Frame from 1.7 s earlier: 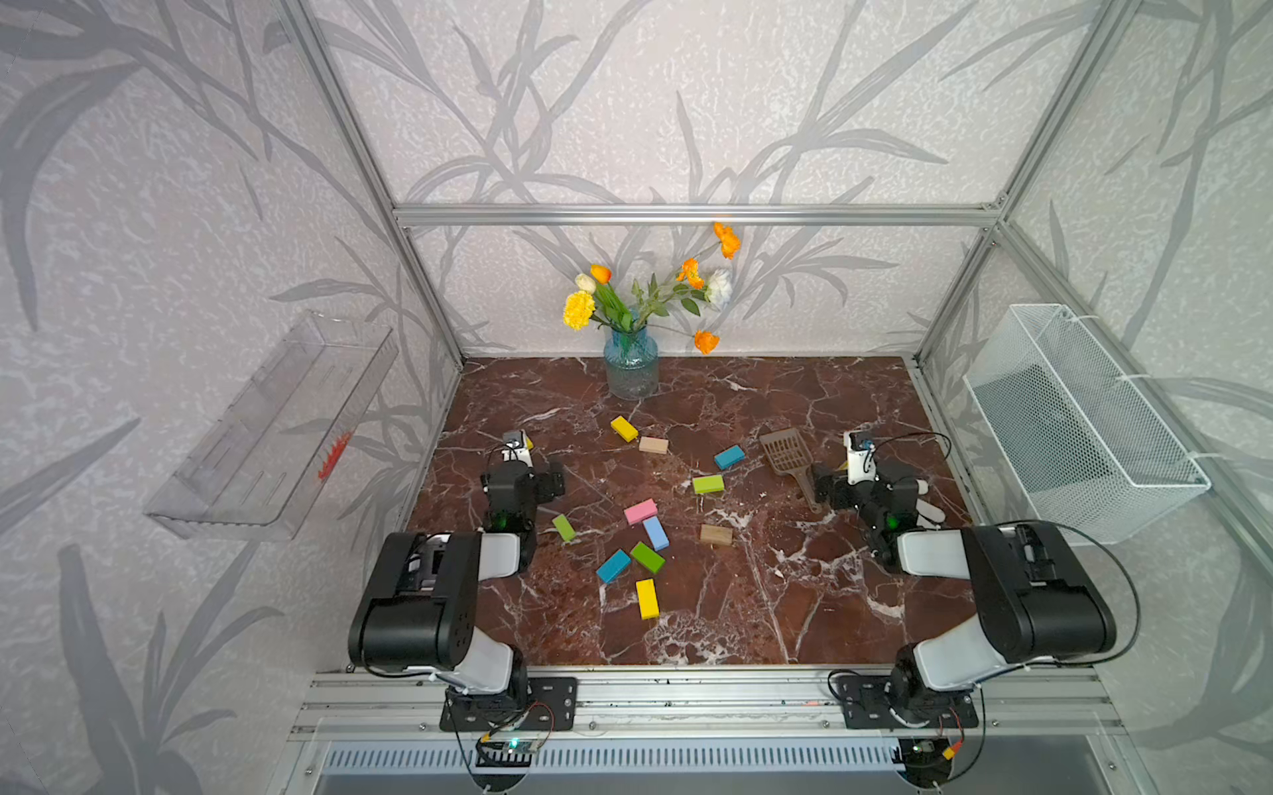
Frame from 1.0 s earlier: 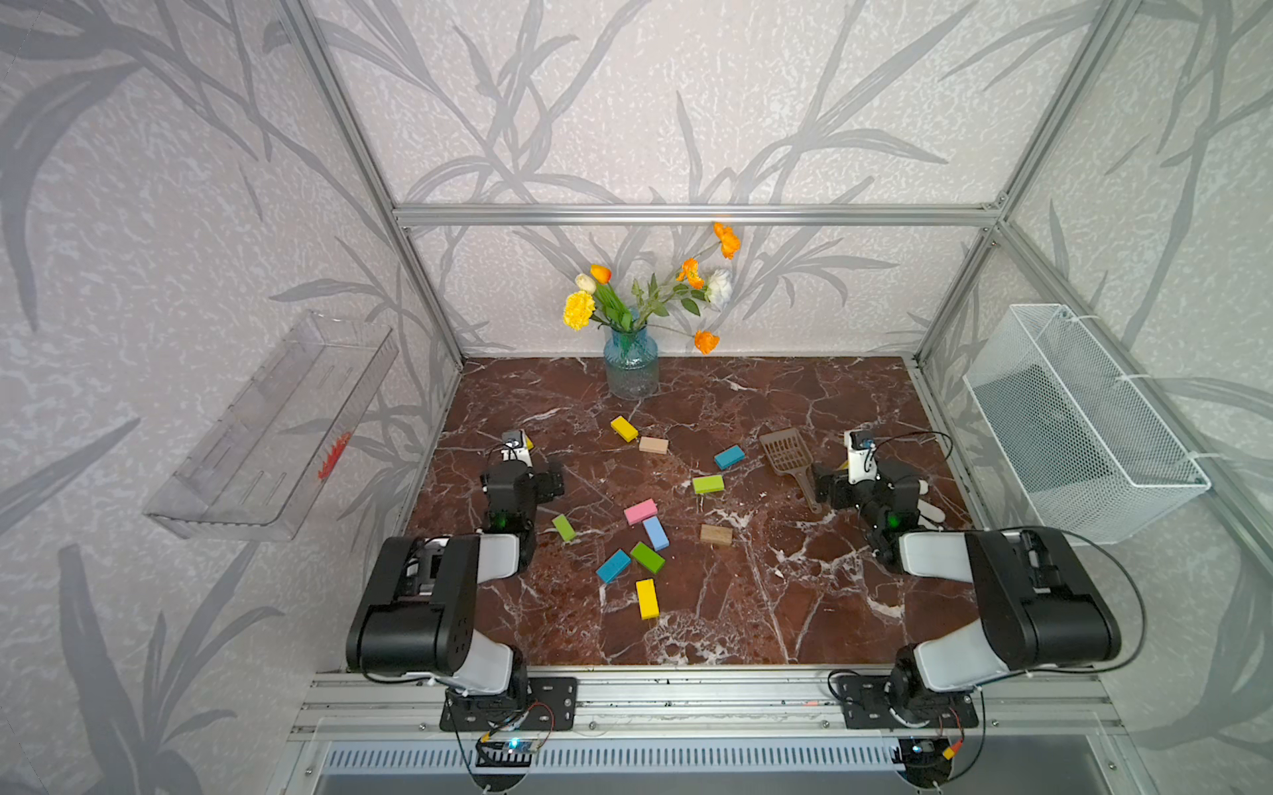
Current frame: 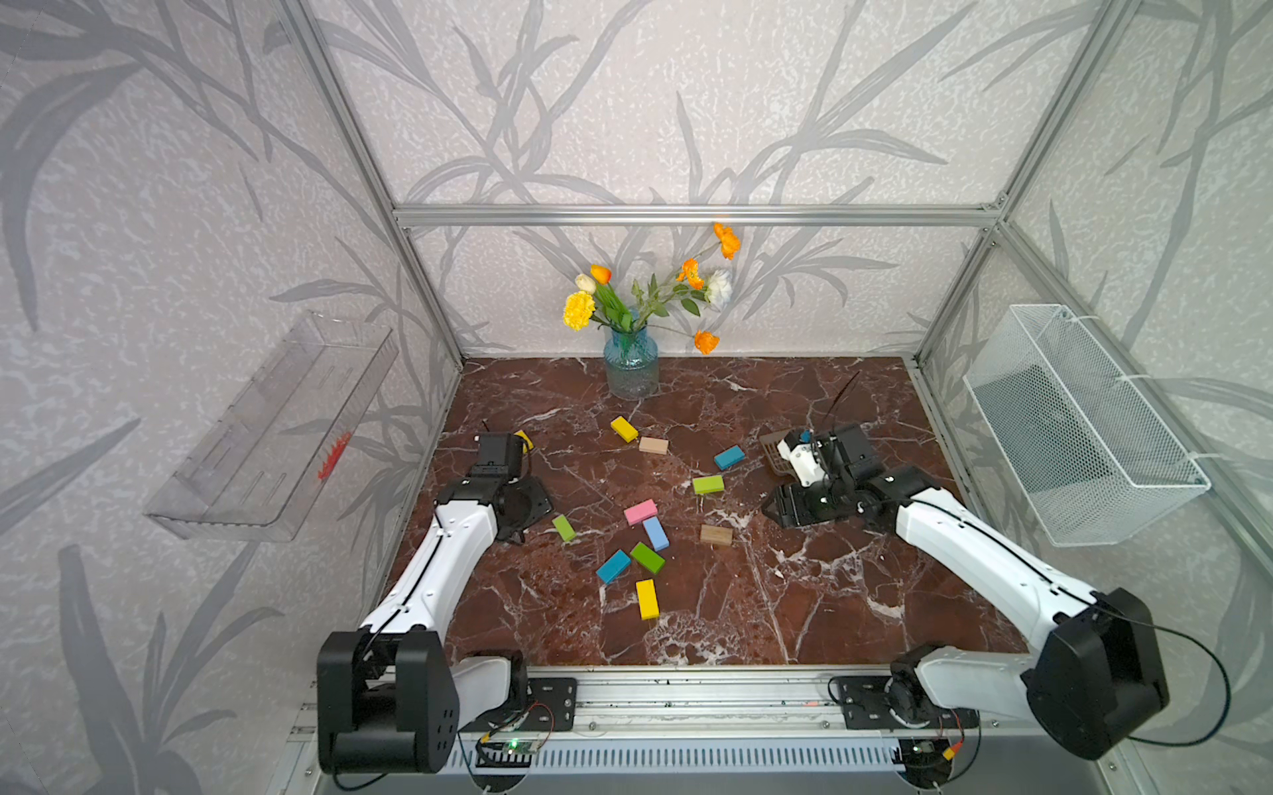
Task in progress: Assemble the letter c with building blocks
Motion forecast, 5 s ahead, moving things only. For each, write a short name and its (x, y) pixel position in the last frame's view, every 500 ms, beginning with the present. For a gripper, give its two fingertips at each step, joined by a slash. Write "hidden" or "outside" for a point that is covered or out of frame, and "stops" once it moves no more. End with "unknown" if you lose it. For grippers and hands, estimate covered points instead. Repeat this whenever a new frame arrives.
lime green block: (563, 527) (563, 527) (563, 527) (564, 528) (565, 529) (577, 493) (591, 491) (592, 491) (593, 491) hidden (593, 491)
robot's left gripper: (515, 522)/(545, 504) (544, 532)/(570, 518) (549, 528)/(574, 517) (553, 529)/(575, 520) (561, 530)/(570, 526) (576, 494)/(585, 493) (590, 492)/(599, 493) (584, 488)/(609, 489) (586, 480)/(613, 474) (596, 522)/(622, 509) (593, 514)/(617, 498)
robot's right gripper: (762, 510)/(790, 505) (744, 526)/(768, 521) (743, 526)/(769, 521) (743, 526)/(768, 522) (743, 526)/(767, 522) (735, 520)/(759, 517) (727, 520)/(750, 517) (725, 521)/(750, 519) (729, 528)/(753, 521) (737, 533)/(762, 526) (729, 516)/(746, 507)

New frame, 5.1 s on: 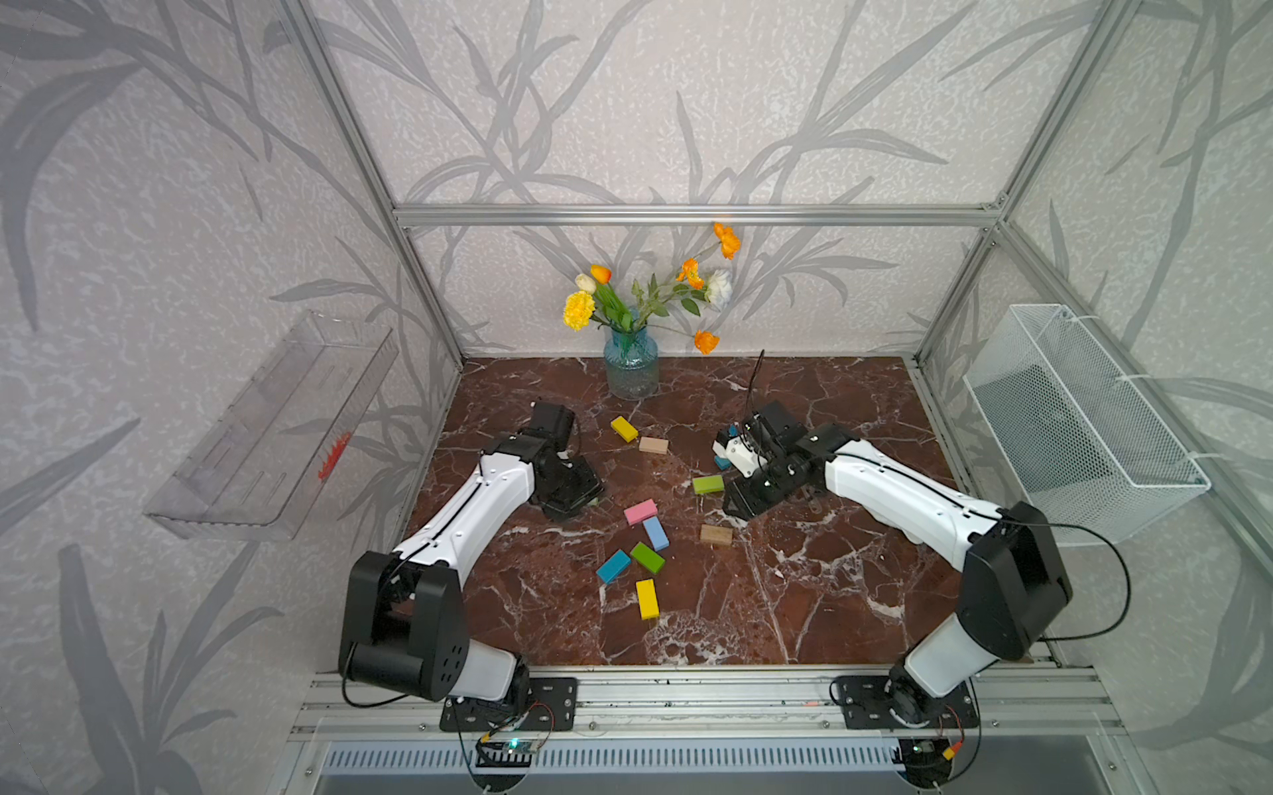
yellow block: hidden hidden hidden (523, 441) (523, 441) (523, 441) (523, 441) (534, 443) (569, 477) (582, 506) (585, 519)
robot's left gripper: (582, 511)/(605, 494) (541, 491)/(561, 478) (507, 461)/(527, 451) (510, 444)/(528, 435) (512, 437)/(527, 429) (513, 437)/(526, 432) (515, 441)/(528, 435) (526, 442)/(536, 439) (567, 472)/(578, 472) (581, 501)/(591, 501) (583, 517)/(594, 518)
robot's right gripper: (725, 511)/(742, 501) (717, 501)/(735, 494) (713, 501)/(730, 494) (703, 510)/(721, 506) (702, 508)/(720, 504) (705, 505)/(723, 501) (709, 504)/(727, 500) (712, 505)/(729, 502) (699, 506)/(715, 508) (683, 506)/(698, 513) (683, 501)/(697, 508)

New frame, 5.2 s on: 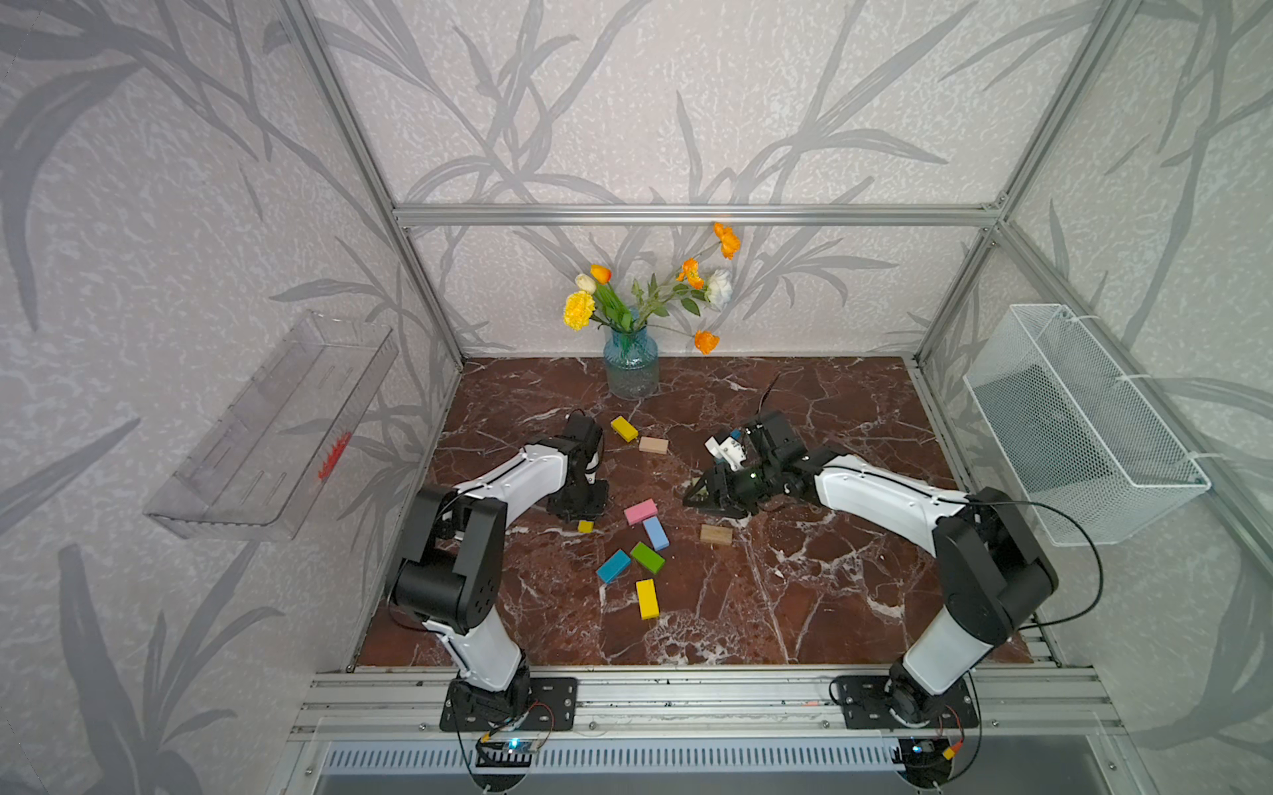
robot's left gripper: (583, 516)/(595, 517) (584, 517)/(596, 517) (583, 514)/(595, 515) (583, 513)/(597, 513) (583, 512)/(597, 512) (585, 511)/(598, 512) (582, 509)/(601, 510) (576, 499)/(601, 499) (610, 495)/(631, 506) (624, 498)/(640, 518) (630, 500)/(642, 517)
robot's right gripper: (683, 503)/(698, 510) (683, 503)/(698, 510) (683, 504)/(698, 511) (683, 504)/(698, 511) (683, 504)/(697, 511) (682, 504)/(697, 511) (682, 504)/(697, 511) (687, 512)/(703, 515) (698, 521)/(713, 515) stops

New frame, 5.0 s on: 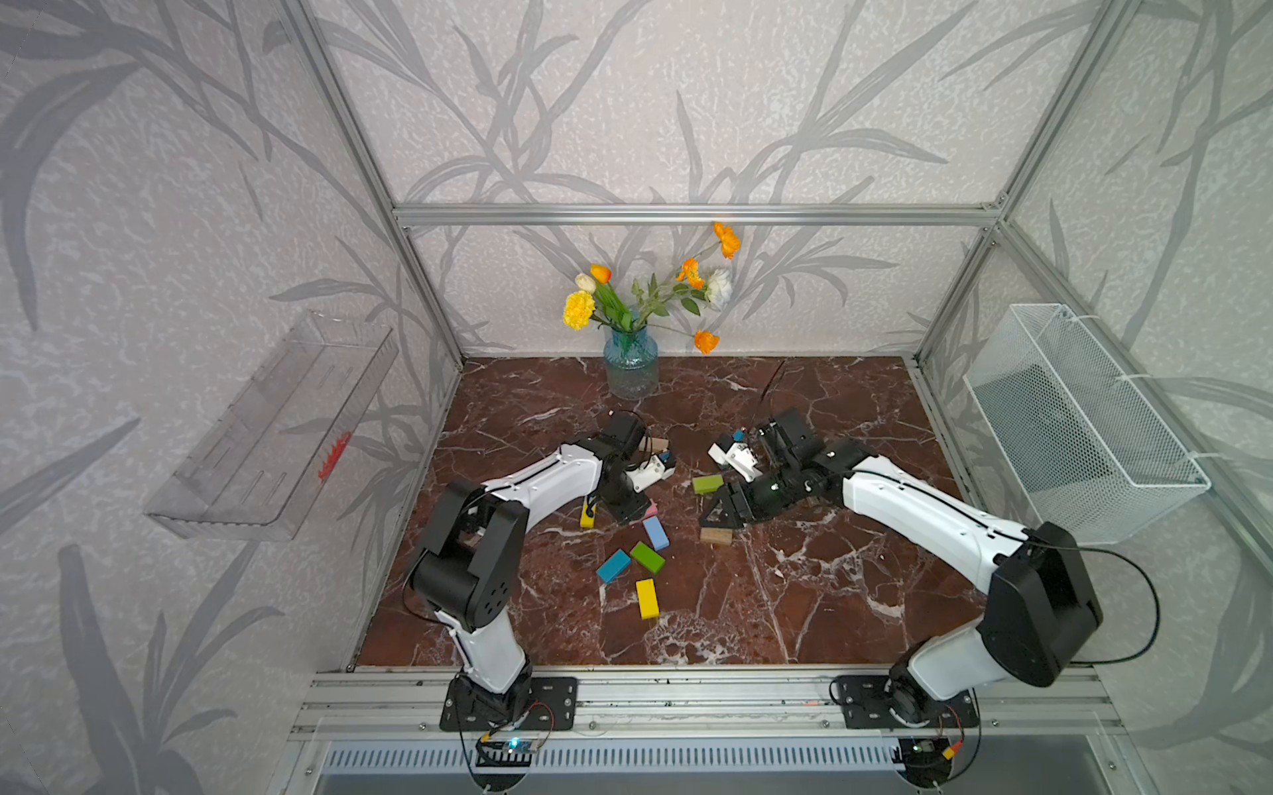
pink block: (640, 511) (640, 511) (640, 511) (652, 504) (666, 495) (668, 497) (672, 499) (650, 487) (629, 475) (607, 463) (604, 462)
robot's left gripper: (630, 500)/(642, 517) (632, 505)/(642, 521) (636, 510)/(643, 520) (644, 492)/(650, 503) (662, 497)/(668, 508) (668, 501)/(672, 512) (669, 502)/(674, 514) (614, 458)/(636, 469) (549, 479)/(571, 473) (540, 492)/(564, 485) (542, 497)/(566, 490)
robot's right gripper: (701, 522)/(720, 519) (706, 519)/(725, 520) (713, 508)/(730, 511) (725, 499)/(744, 510) (690, 491)/(703, 500) (678, 498)/(688, 506) (679, 496)/(684, 499) (672, 484)/(676, 487) (637, 474)/(641, 477) (614, 462)/(618, 464) (605, 457)/(610, 460)

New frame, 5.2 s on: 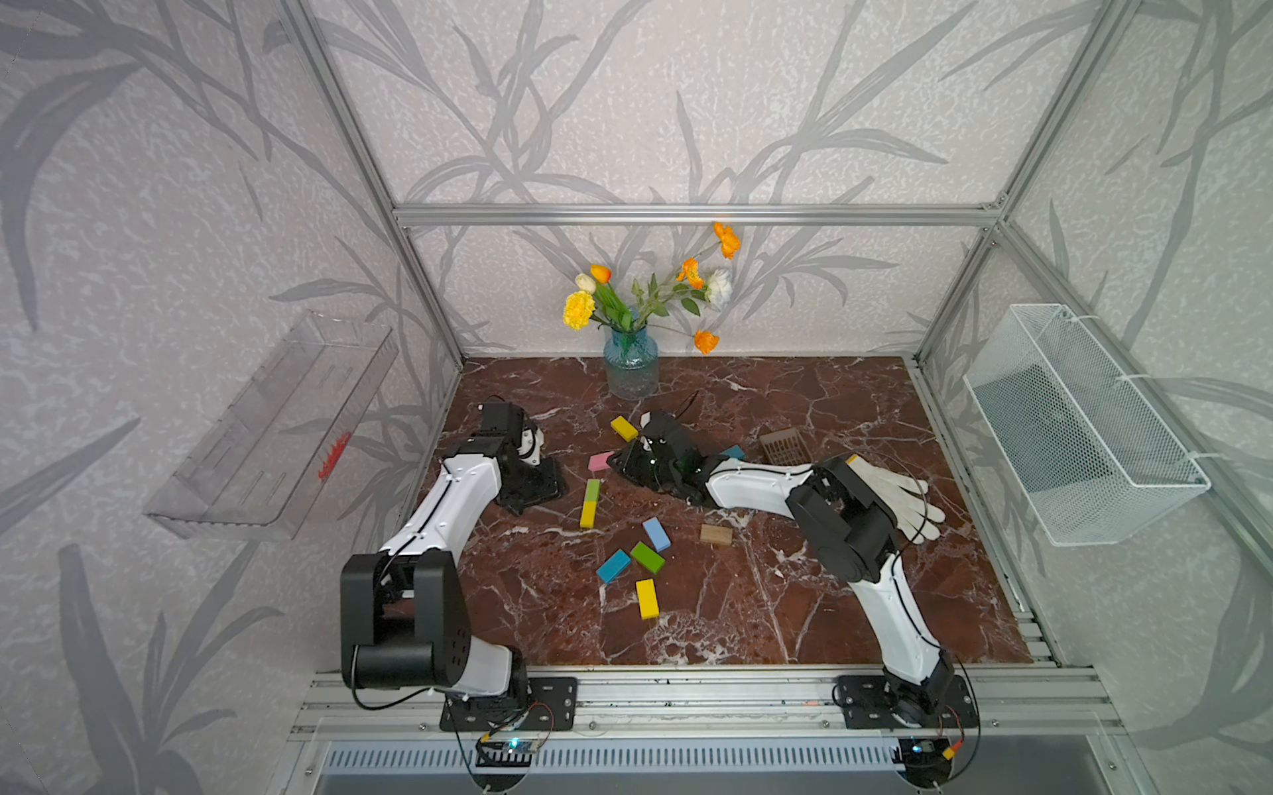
robot's left gripper: (544, 497)/(567, 490) (544, 497)/(568, 490) (546, 497)/(569, 490) (547, 498)/(570, 490) (549, 498)/(572, 490) (549, 498)/(572, 490) (549, 499)/(572, 491) (549, 501)/(572, 496) (582, 524)/(603, 524) (595, 553)/(614, 556) (599, 565)/(622, 573)
robot's right gripper: (606, 460)/(612, 463) (600, 457)/(605, 460) (600, 466)/(606, 469) (600, 465)/(606, 469) (599, 464)/(609, 470) (603, 466)/(617, 473) (610, 468)/(625, 475) (618, 467)/(634, 469) (670, 481)/(694, 483) (710, 484)/(733, 487) (723, 482)/(743, 487)

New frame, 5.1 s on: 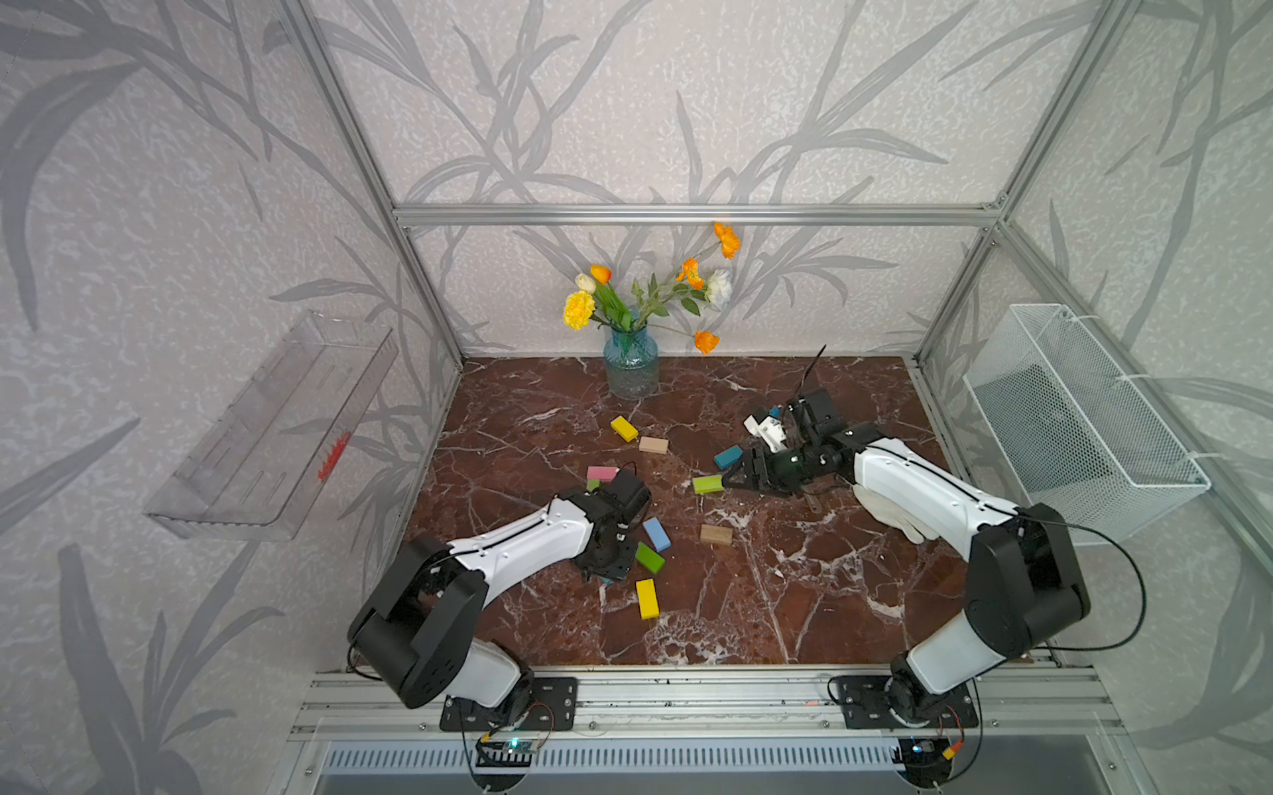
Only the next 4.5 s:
teal blue block: hidden (613, 570) hidden hidden (593, 556) stops
robot's left gripper: (597, 564)/(621, 572) (606, 566)/(621, 572) (626, 550)/(637, 558) (596, 557)/(601, 570) (588, 557)/(590, 571) (590, 547)/(590, 561) (588, 539)/(589, 553) (591, 543)/(591, 559) (596, 521)/(601, 544) (589, 520)/(589, 520)

